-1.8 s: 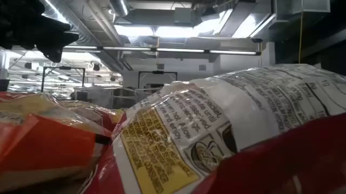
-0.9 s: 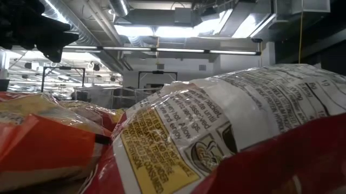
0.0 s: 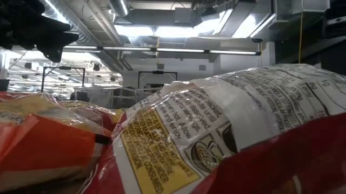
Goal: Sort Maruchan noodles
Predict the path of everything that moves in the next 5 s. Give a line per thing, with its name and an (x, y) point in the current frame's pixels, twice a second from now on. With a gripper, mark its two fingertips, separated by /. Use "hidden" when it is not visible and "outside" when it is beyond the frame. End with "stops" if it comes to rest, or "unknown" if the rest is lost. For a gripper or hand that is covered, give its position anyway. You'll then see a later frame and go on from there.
robot's left gripper: (77, 38)/(70, 30) (78, 38)/(72, 29) (79, 20)/(73, 7) (80, 16)/(75, 3) (80, 9)/outside outside outside outside outside outside outside

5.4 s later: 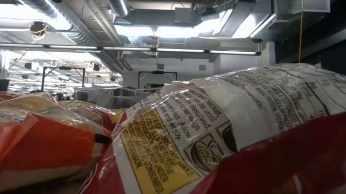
dark red ramen packet: hidden hidden hidden hidden hidden hidden hidden (272, 64) (274, 85) hidden hidden
robot's right gripper: outside outside outside outside outside outside outside (273, 45)/(273, 45) (265, 68)/(265, 68) (281, 72)/(281, 72) (300, 78)/(300, 78)

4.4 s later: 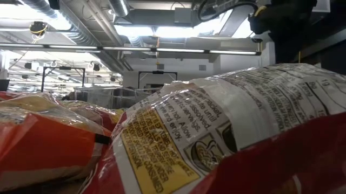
robot's right gripper: (280, 72)/(280, 72) (297, 77)/(297, 77) (307, 77)/(308, 81) (245, 21)/(246, 44) (242, 15)/(237, 57) (227, 68)/(221, 104) (225, 79)/(221, 101) (238, 108)/(235, 115) (222, 87)/(222, 87) (222, 44)/(222, 44) (206, 41)/(201, 66)

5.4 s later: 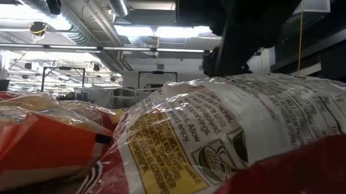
red ramen packet with white instruction label: (234, 141) (227, 126) (239, 98) (250, 70) (262, 41) (279, 65) (296, 89) (299, 100) stops
robot's left gripper: outside outside outside outside outside outside (85, 5)/outside (84, 7)/outside (84, 7)/outside (86, 3)/outside (87, 0)/outside
robot's right gripper: (227, 85)/(213, 115) (240, 108)/(235, 115) (226, 77)/(226, 77) (217, 26)/(217, 26) (257, 21)/(257, 21) (281, 41)/(281, 41) (294, 71)/(294, 71) (290, 89)/(287, 90) (274, 72)/(265, 80) (249, 8)/(253, 33) outside/(299, 36)

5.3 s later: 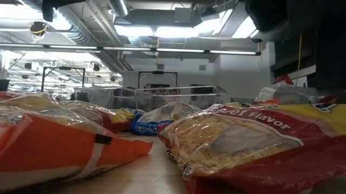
red and yellow roast beef ramen packet: (259, 144) (258, 146) (256, 147) (252, 143) (253, 99) (268, 108) (284, 128) (284, 128) (298, 129) (292, 113) (279, 94)
robot's right gripper: (298, 47)/(326, 96) (326, 107)/outside (338, 155)/outside outside (302, 43)/(302, 43) (293, 38)/(293, 38) (316, 27)/(312, 42) outside/(339, 129) outside outside (300, 28)/(300, 28)

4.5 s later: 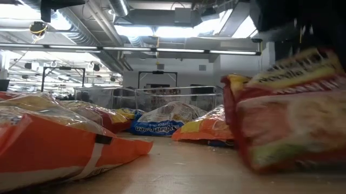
red and yellow roast beef ramen packet: (292, 113) (279, 94) (266, 74) (266, 75) (270, 84) (268, 84) (268, 84) (267, 84) (266, 85) (266, 87) (264, 86)
robot's right gripper: outside (300, 28)/(300, 28) (280, 39)/(280, 39) (283, 65)/(283, 65) (284, 57)/(285, 57) (262, 52)/(273, 59) (262, 39)/(260, 50) (295, 30)/(269, 36) (292, 70)/(260, 67) (279, 74)/(264, 73) (274, 72)/(274, 72)

